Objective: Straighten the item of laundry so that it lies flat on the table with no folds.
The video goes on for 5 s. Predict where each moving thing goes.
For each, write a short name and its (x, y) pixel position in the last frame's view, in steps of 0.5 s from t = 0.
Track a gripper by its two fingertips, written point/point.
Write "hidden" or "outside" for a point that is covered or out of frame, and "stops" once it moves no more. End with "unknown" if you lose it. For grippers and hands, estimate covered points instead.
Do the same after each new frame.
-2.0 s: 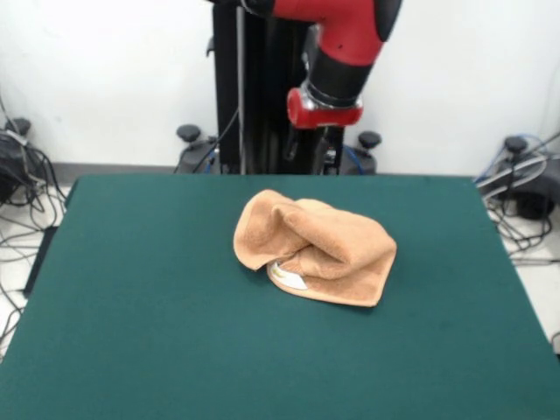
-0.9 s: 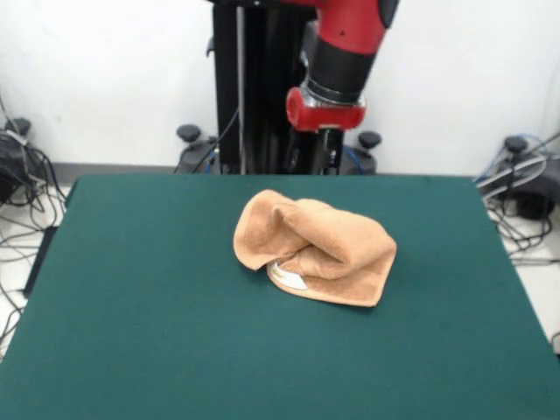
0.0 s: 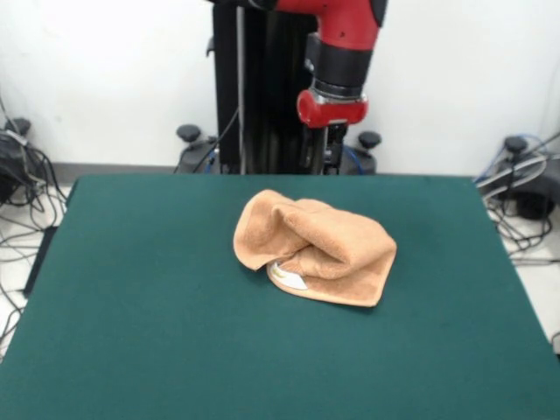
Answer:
gripper: (333, 161)/(312, 164) (320, 159)/(300, 162) (306, 179)/(285, 182) (304, 195)/(283, 198) (305, 199)/(284, 202) (308, 199)/(287, 202) (312, 180)/(289, 182) (316, 195)/(293, 197) (323, 212)/(301, 216) (321, 212)/(298, 215) (311, 198)/(287, 200)

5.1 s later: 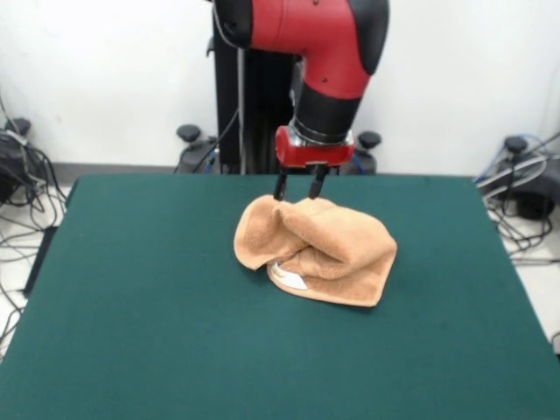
peach towel: (317, 249) (317, 249) (317, 249) (318, 249) (318, 249) (318, 249) (318, 249) (317, 249) (314, 247) (310, 242) (314, 235)
gripper: (311, 197)/(287, 199) (313, 208)/(290, 211) (318, 226)/(296, 230) (318, 234)/(296, 238) (318, 236)/(296, 240) (316, 238)/(300, 241) (308, 240)/(308, 240) (308, 239)/(308, 239) (302, 219)/(301, 219) (302, 205)/(302, 205) (313, 190)/(312, 190)

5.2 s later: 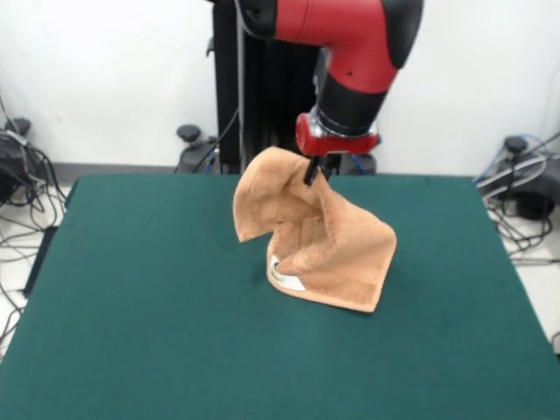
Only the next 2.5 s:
peach towel: (315, 233) (323, 215) (332, 212) (345, 220) (350, 223) (367, 250)
gripper: (320, 181)/(320, 181) (331, 155)/(331, 155) (342, 152)/(342, 152) (352, 154)/(351, 154) (360, 161)/(360, 161) (379, 192)/(378, 192)

